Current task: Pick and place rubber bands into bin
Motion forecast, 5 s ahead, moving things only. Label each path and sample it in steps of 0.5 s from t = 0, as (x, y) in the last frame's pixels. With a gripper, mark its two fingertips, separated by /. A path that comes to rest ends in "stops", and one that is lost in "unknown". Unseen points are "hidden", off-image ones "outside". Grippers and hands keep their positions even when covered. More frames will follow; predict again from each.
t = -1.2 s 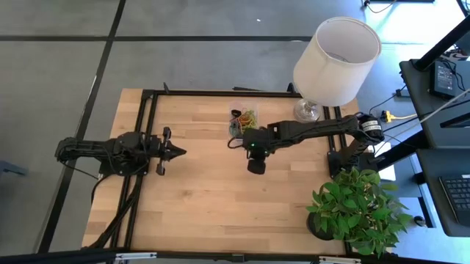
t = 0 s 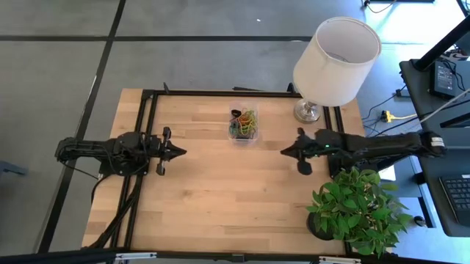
robot's right gripper: (280, 153)/(280, 153) (291, 149)/(291, 149) (296, 142)/(296, 142) (295, 143)/(295, 143) (295, 143)/(295, 143) (295, 152)/(295, 152) stops

